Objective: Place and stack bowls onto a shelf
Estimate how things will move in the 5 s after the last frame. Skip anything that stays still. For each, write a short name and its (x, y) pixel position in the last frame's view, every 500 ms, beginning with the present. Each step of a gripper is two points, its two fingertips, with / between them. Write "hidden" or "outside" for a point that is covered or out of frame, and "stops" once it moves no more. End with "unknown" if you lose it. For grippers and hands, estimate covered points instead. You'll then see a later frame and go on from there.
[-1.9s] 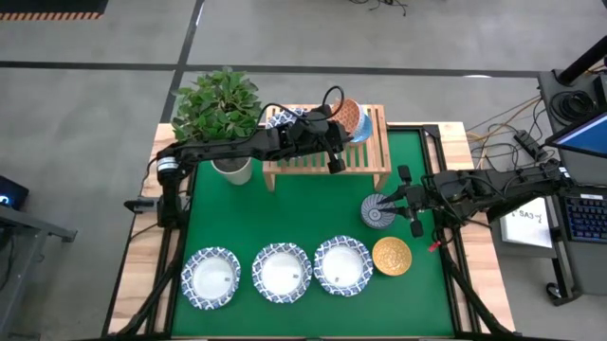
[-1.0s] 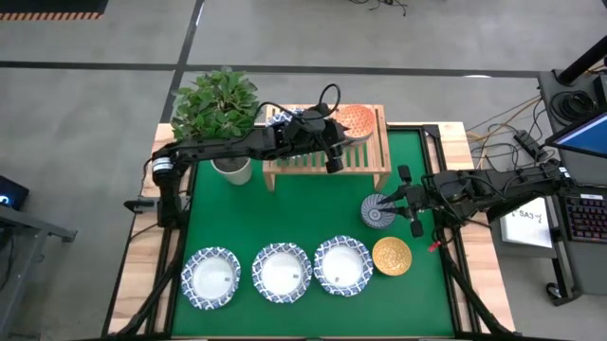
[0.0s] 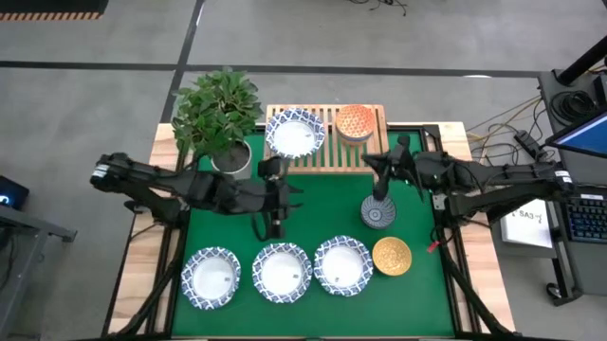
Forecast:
blue and white plate: (282, 273) (282, 273) (282, 273) (282, 273) (282, 272) (282, 271) (282, 269) (289, 237) (298, 186) (298, 145) (295, 126)
robot's left gripper: (304, 192)/(305, 201) (289, 196)/(291, 205) (289, 198)/(290, 207) (285, 213)/(286, 222) (277, 229)/(280, 239) (274, 237)/(277, 247) (275, 243)/(277, 248) (279, 234)/(279, 234) (276, 169)/(276, 169) (273, 134)/(273, 134) (268, 121)/(268, 121)
robot's right gripper: (361, 155)/(361, 155) (365, 128)/(365, 128) (365, 129)/(365, 129) (365, 140)/(365, 140) (364, 197)/(364, 197) (364, 211)/(364, 211) (363, 211)/(363, 211) (363, 211)/(363, 211) (366, 209)/(366, 209) (371, 205)/(371, 205) (371, 206)/(371, 206)

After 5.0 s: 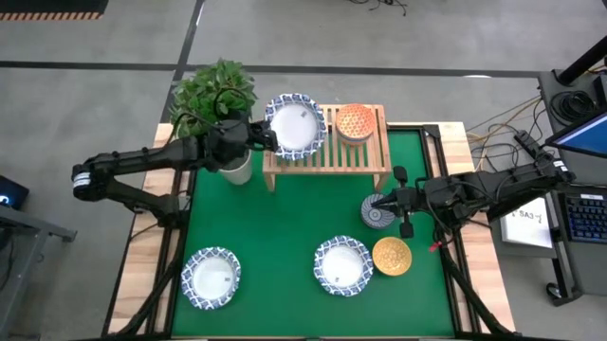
robot's left gripper: (268, 121)/(268, 121) (269, 119)/(270, 119) (269, 119)/(270, 119) (269, 119)/(270, 119) (268, 119)/(271, 120) (264, 119)/(274, 120) (263, 118)/(273, 121) (268, 131)/(274, 135) (274, 142)/(275, 142) stops

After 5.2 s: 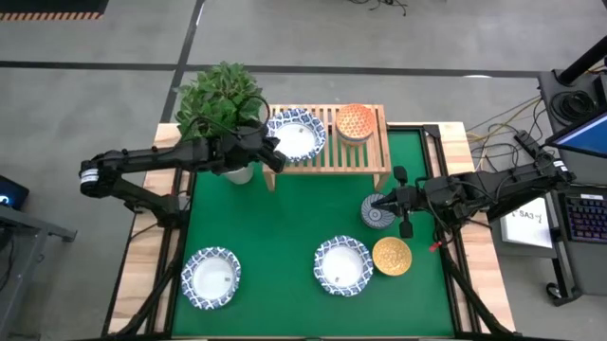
blue striped bowl: (378, 211) (378, 211) (378, 211) (378, 211) (378, 211) (378, 211) (377, 208) (359, 204) (340, 189) (349, 155) (359, 121)
robot's left gripper: (278, 140)/(279, 140) (281, 178)/(282, 179) (277, 221)/(277, 222) (274, 206)/(275, 207) stops
robot's right gripper: (371, 205)/(371, 205) (363, 207)/(363, 207) (360, 214)/(360, 214) (368, 221)/(368, 221) (364, 227)/(368, 221) (363, 227)/(368, 220) (365, 225)/(366, 224) (355, 232)/(355, 232) (345, 192)/(345, 192) (354, 147)/(354, 146) (359, 134)/(359, 134)

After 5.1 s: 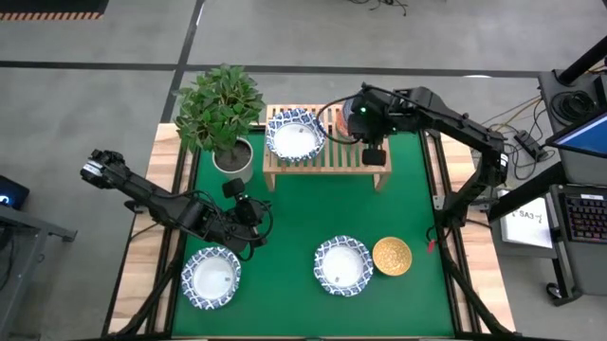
blue and white plate: (343, 266) (343, 266) (343, 266) (343, 266) (343, 266) (343, 266) (343, 266) (343, 268) (342, 279) stops
robot's left gripper: (270, 203)/(271, 204) (270, 203)/(270, 204) (270, 203)/(270, 204) (270, 203)/(271, 204) (272, 207)/(272, 208) (291, 224)/(292, 226) (311, 230)/(314, 238) (325, 236)/(328, 243) (329, 241)/(331, 248) (330, 246)/(332, 256) (330, 258)/(332, 263)
robot's right gripper: (358, 135)/(358, 135) (356, 135)/(356, 135) (357, 134)/(356, 134) (358, 131)/(359, 123) (357, 165)/(357, 156) (357, 215)/(354, 206) (358, 236)/(356, 227) stops

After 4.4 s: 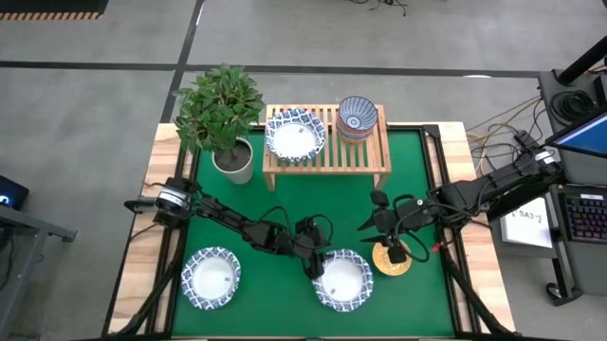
blue and white plate: (342, 280) (341, 281) (337, 271) (327, 223) (313, 162) (296, 124) (297, 130) (299, 136) stops
robot's left gripper: (330, 246)/(332, 256) (329, 256)/(331, 263) (333, 250)/(333, 250) (318, 206)/(318, 206) (293, 145)/(293, 145) (273, 112)/(273, 112) (276, 116)/(280, 117) (278, 120)/(286, 124) (274, 128)/(282, 133) (286, 183)/(288, 191) (286, 162)/(286, 162)

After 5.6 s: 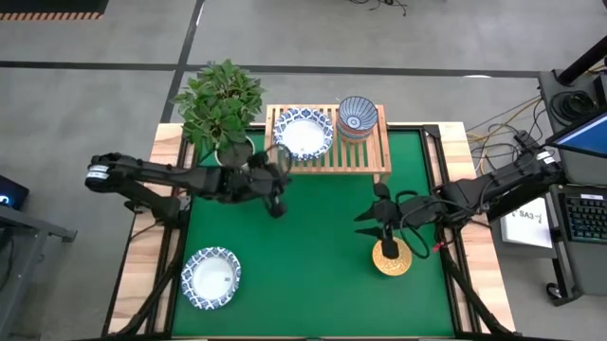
yellow patterned bowl: (392, 256) (392, 256) (392, 256) (390, 254) (379, 238) (365, 197) (353, 164) hidden hidden hidden (359, 108)
robot's left gripper: (292, 179)/(292, 179) (296, 216)/(296, 216) stops
robot's right gripper: (354, 231)/(353, 222) (365, 240)/(367, 232) (374, 264)/(379, 258) (369, 265)/(373, 261) (362, 266)/(362, 266) (331, 247)/(331, 247) (343, 181)/(343, 180) (351, 130)/(351, 130) (356, 122)/(356, 122) (354, 124)/(356, 119) (352, 119)/(355, 114)

